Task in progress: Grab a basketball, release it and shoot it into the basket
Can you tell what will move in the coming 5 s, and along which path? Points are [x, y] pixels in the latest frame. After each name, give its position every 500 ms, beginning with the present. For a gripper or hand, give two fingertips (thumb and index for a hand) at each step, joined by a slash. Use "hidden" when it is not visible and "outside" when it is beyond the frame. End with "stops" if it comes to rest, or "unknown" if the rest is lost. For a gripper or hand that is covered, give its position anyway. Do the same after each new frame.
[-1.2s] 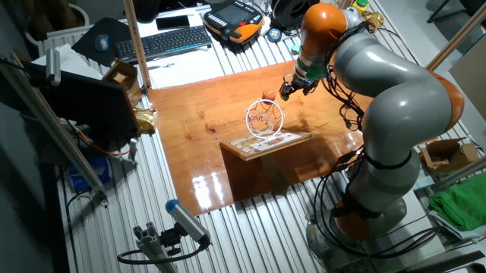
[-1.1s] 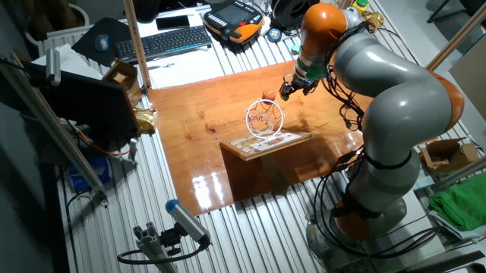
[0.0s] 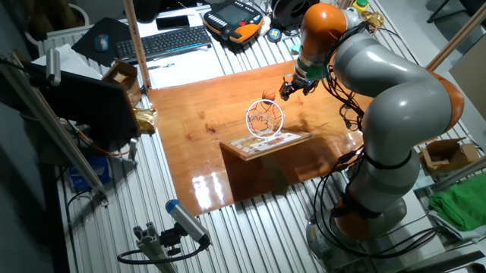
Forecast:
gripper: [284, 99]/[303, 94] [284, 99]/[303, 94] [284, 99]/[303, 94] [284, 99]/[303, 94] [284, 99]/[303, 94] [287, 100]/[300, 94] [291, 99]/[295, 97] stops

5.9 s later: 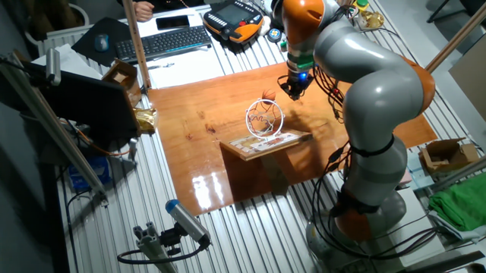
gripper: [294, 98]/[294, 98] [291, 96]/[291, 96] [282, 92]/[282, 92] [277, 89]/[277, 89] [275, 90]/[277, 89] [276, 90]/[276, 90] [273, 89]/[275, 88] [264, 89]/[274, 86] [259, 90]/[276, 86] [259, 93]/[276, 89] [259, 94]/[275, 91]

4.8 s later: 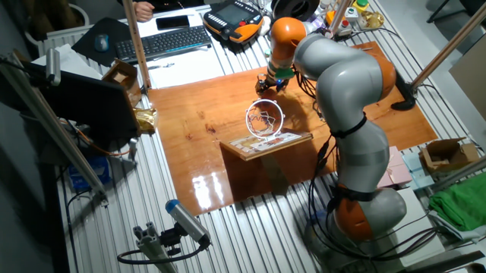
small orange basketball: [269, 96] [269, 96] [269, 94] [271, 91] [275, 88] [278, 86] [278, 86] [278, 86] [278, 86] [276, 87] [273, 88]
gripper: [259, 94]/[275, 91] [262, 95]/[272, 92] [261, 93]/[270, 91] [264, 89]/[274, 89] [270, 85]/[280, 85] [271, 85]/[281, 84] [271, 85]/[281, 84] [271, 85]/[281, 83] [272, 86]/[281, 83] [269, 86]/[279, 84] [267, 87]/[277, 85]

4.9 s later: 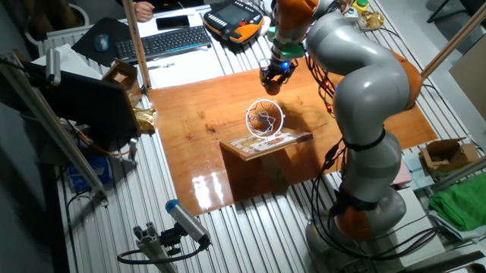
small orange basketball: [273, 88] [276, 88] [278, 91] [279, 95] [278, 100] [277, 104] [275, 106] [274, 107] [273, 107] [267, 107] [234, 91]
human hand: [154, 7]/[150, 12] [154, 7]/[150, 12] [154, 7]/[150, 12] [154, 7]/[150, 12] [154, 7]/[150, 12] [154, 7]/[150, 12] [154, 7]/[150, 12] [154, 7]/[150, 12] [154, 7]/[150, 12] [156, 10]/[152, 17] [177, 31]/[177, 42]
gripper: [265, 87]/[276, 86] [269, 86]/[280, 85] [271, 90]/[283, 88] [273, 94]/[284, 92] [273, 99]/[285, 98] [269, 103]/[281, 104] [268, 104]/[280, 106] stops

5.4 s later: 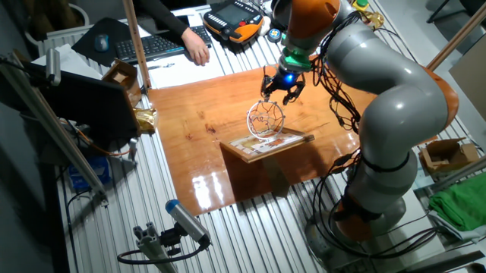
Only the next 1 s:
human hand: [206, 52]/[208, 61] [201, 40]/[207, 51] [191, 25]/[198, 36]
gripper: [266, 101]/[282, 104] [275, 89]/[285, 90] [282, 86]/[282, 86]

